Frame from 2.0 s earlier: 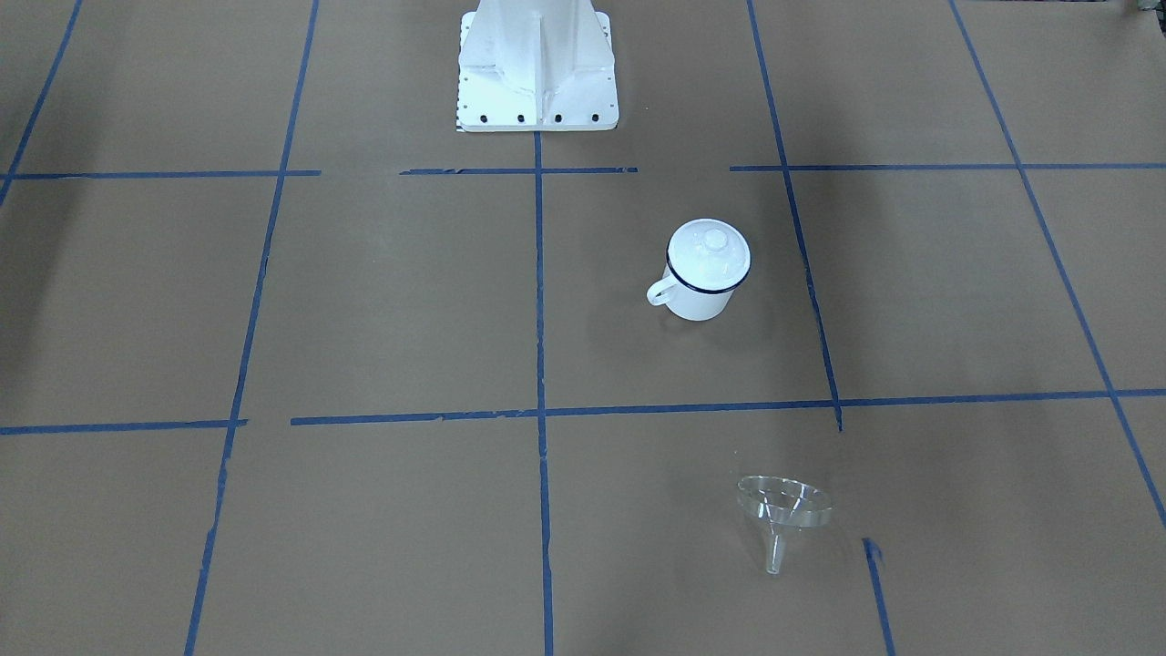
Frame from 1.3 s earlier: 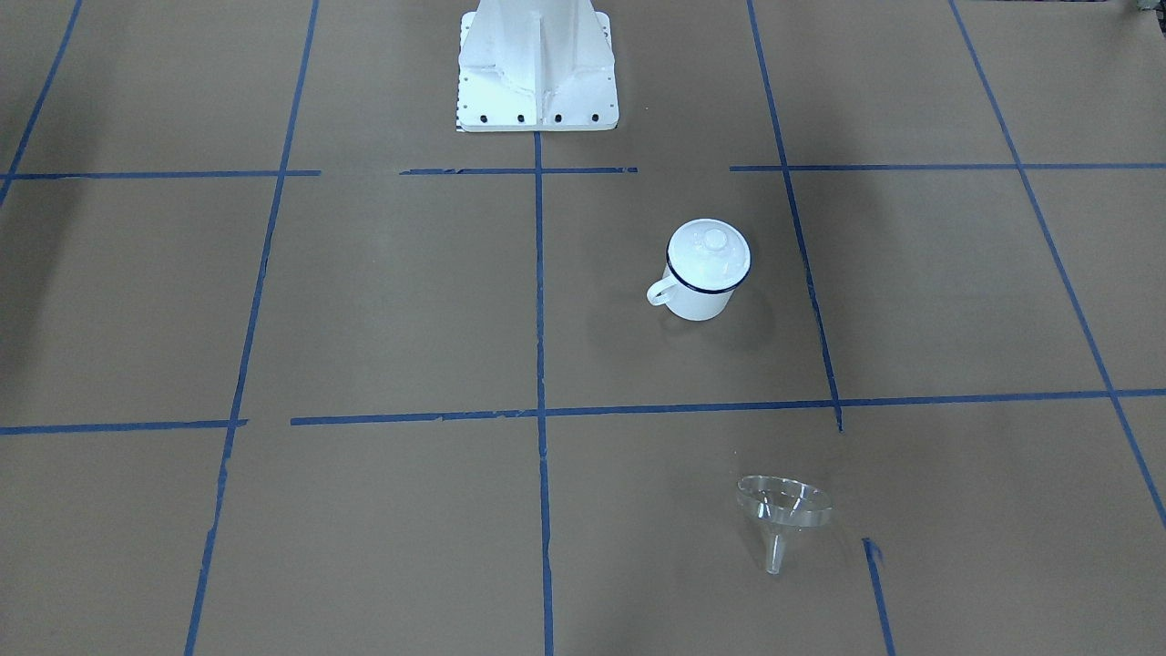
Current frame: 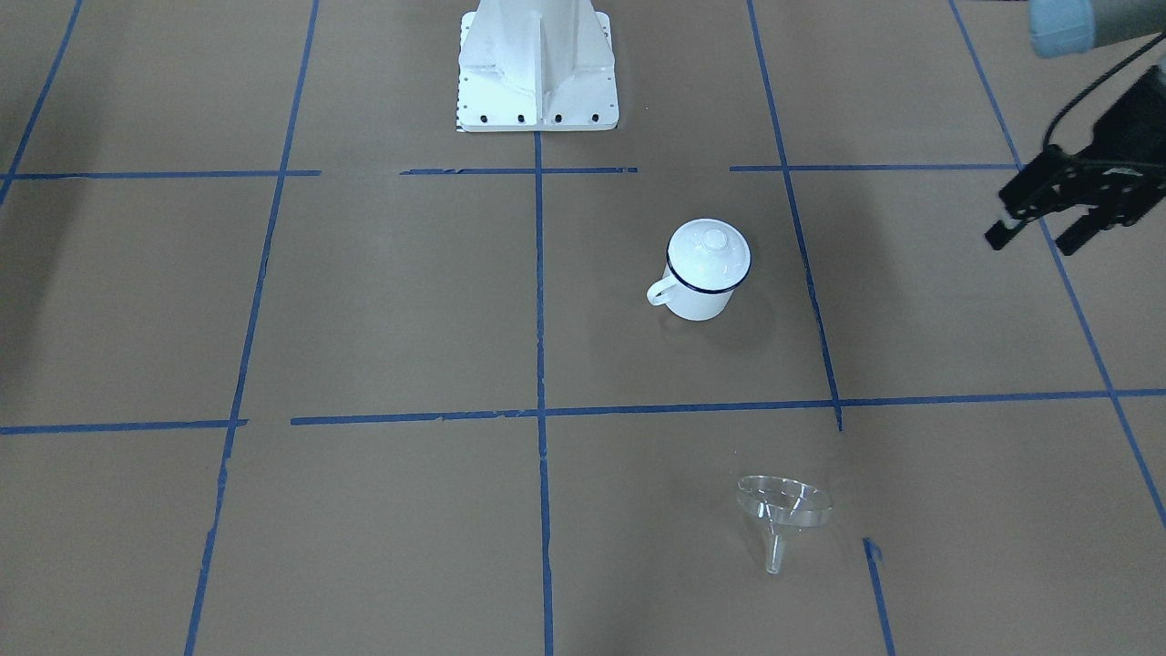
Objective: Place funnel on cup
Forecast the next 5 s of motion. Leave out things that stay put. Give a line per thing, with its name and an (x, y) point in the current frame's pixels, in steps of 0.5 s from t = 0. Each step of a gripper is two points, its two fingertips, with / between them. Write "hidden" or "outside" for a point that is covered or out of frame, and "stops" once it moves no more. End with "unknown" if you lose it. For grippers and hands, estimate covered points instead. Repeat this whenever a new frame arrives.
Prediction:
white round lid: (709, 251) (709, 251) (709, 251) (709, 251) (709, 251) (709, 252) (707, 253) (706, 254) (714, 242) (737, 210) (753, 191)
robot's left gripper: (1062, 250)/(997, 244) (834, 242)/(772, 247) (751, 225)/(688, 240) (741, 233)/(680, 248) (743, 246)/(687, 259) (740, 242)/(686, 254) (733, 244)/(691, 253) (728, 242)/(690, 250) (722, 242)/(699, 247) (732, 210)/(708, 214) (804, 157)/(779, 158)

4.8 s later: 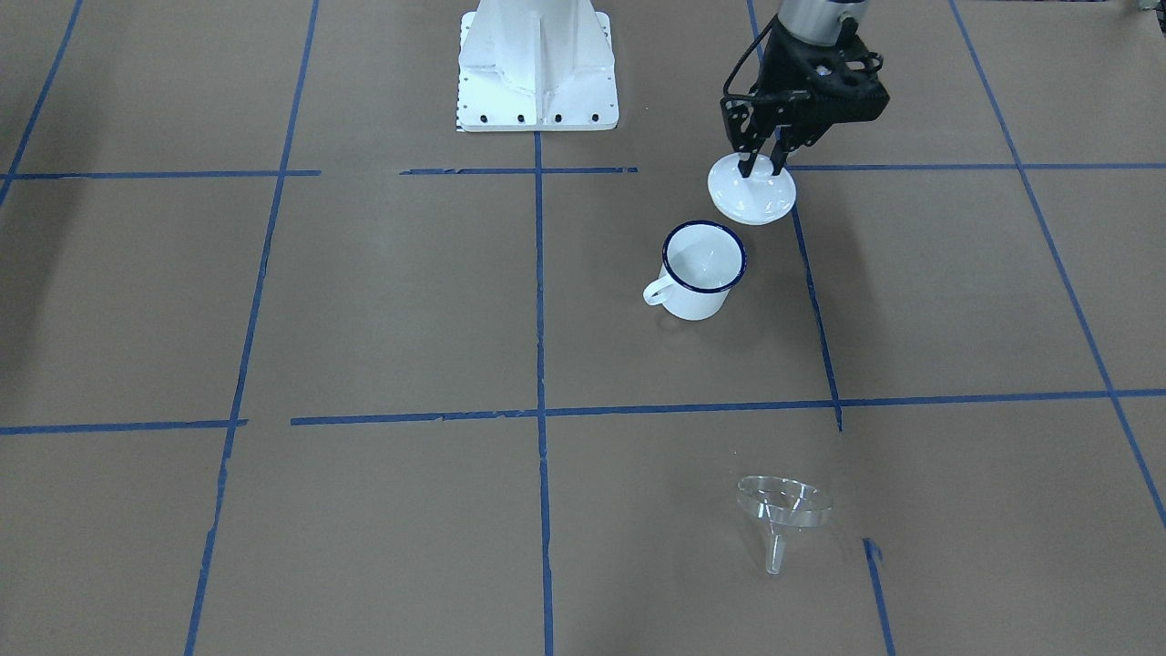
robot's left gripper: (770, 174)/(745, 176) (821, 165)/(798, 165) (797, 191)/(777, 191) (776, 193)/(756, 194) (776, 194)/(751, 195) (806, 191)/(753, 192) (802, 245)/(770, 261) (766, 362)/(762, 397) (777, 455)/(783, 494) (783, 492)/(790, 530) (795, 525)/(797, 534)

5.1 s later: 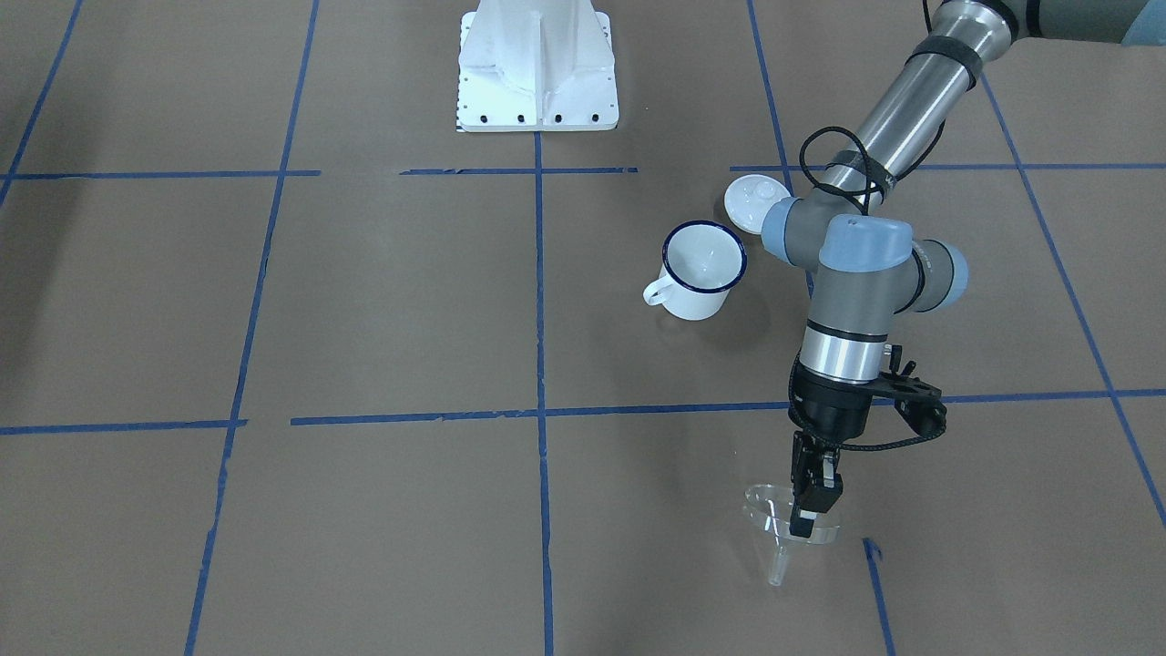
clear plastic funnel: (789, 521) (781, 511) (769, 428) (755, 285) (761, 206) (740, 216) (720, 226) (705, 235) (706, 241) stops
robot's left gripper: (799, 530)/(800, 535) (807, 535)/(808, 537) (772, 449)/(772, 451) (745, 285)/(744, 287) (733, 211)/(731, 212) (697, 221)/(695, 223) (678, 237)/(675, 238) (667, 244)/(664, 244) (678, 265)/(675, 266) (683, 278)/(680, 279) (673, 271)/(671, 272)

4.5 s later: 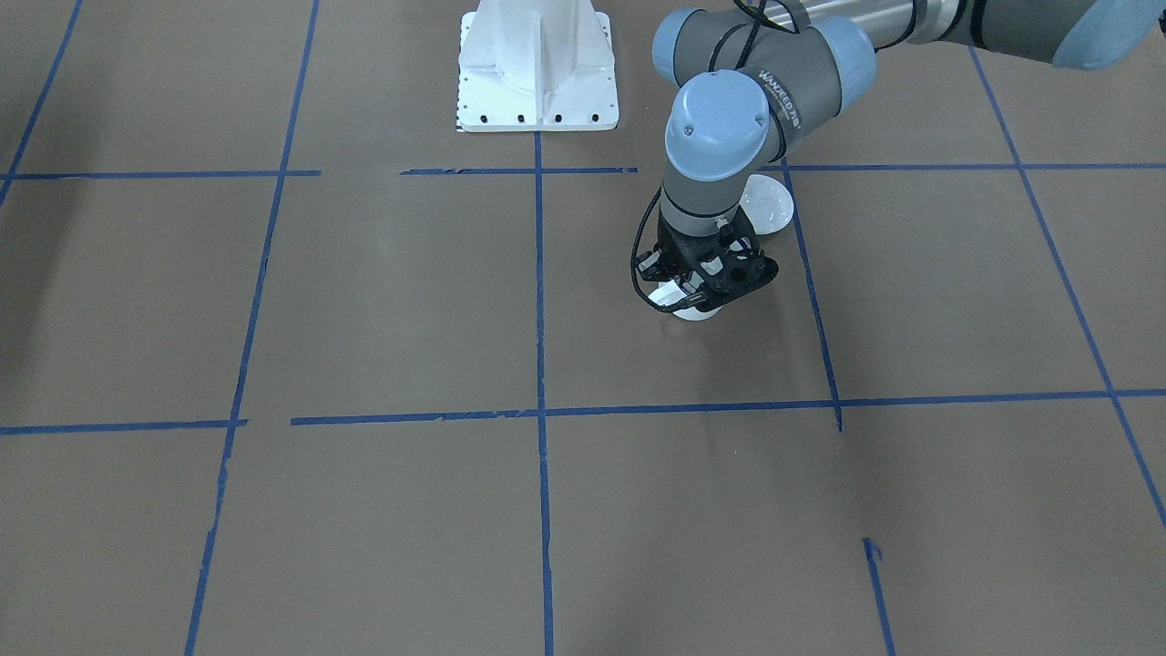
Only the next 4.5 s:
robot's left gripper: (682, 278)/(680, 279) (673, 271)/(671, 272) (671, 267)/(667, 269) (690, 249)/(653, 263) (826, 231)/(755, 233) (1114, 233)/(1035, 222) outside outside outside outside

